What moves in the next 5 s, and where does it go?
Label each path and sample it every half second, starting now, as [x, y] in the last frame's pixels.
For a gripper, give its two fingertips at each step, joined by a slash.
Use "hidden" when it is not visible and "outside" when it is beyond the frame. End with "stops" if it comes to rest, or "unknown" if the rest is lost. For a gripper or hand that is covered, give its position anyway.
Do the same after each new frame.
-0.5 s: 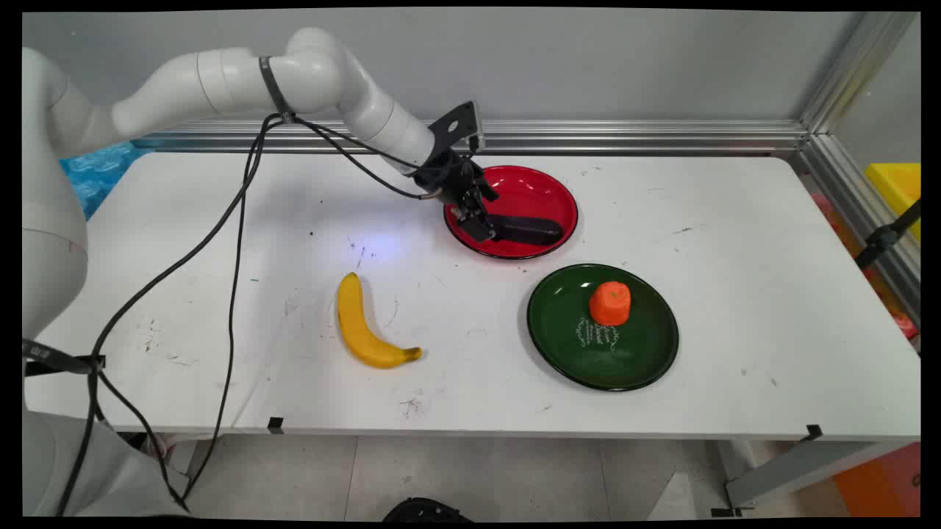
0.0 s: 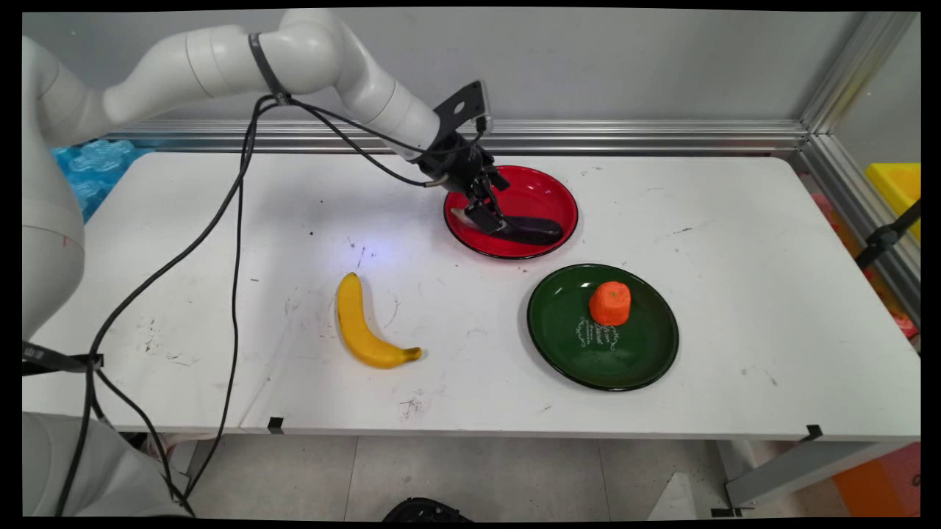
orange carrot piece: [610, 304] [610, 304] [610, 304] [610, 304] [610, 304] [610, 304] [610, 304] [613, 298] [616, 292] [597, 243] [554, 201]
robot gripper: [498, 229]/[507, 185] [521, 249]/[529, 206] [544, 270]/[551, 227] [571, 293]/[573, 242] [597, 310]/[595, 253] [606, 318]/[605, 262] [610, 323]/[610, 270] [612, 316]/[614, 273] [614, 308]/[617, 276] [595, 259]/[599, 226] [551, 215]/[557, 185]

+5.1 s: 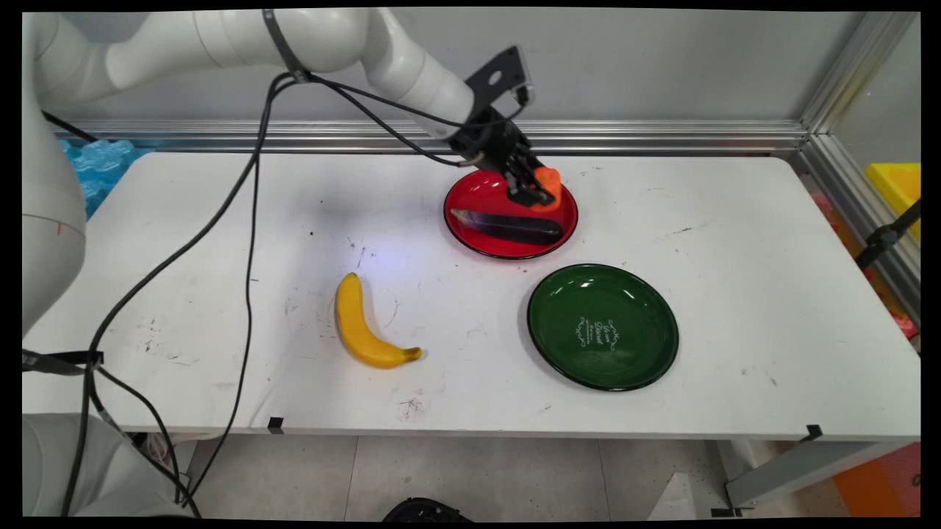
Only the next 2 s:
orange carrot piece: [543, 190] [520, 183] [497, 176] [500, 183] [504, 188]
robot gripper: [540, 203]/[545, 173] [518, 196]/[523, 168] [496, 190]/[500, 163] [499, 194]/[503, 168] [504, 200]/[509, 173]

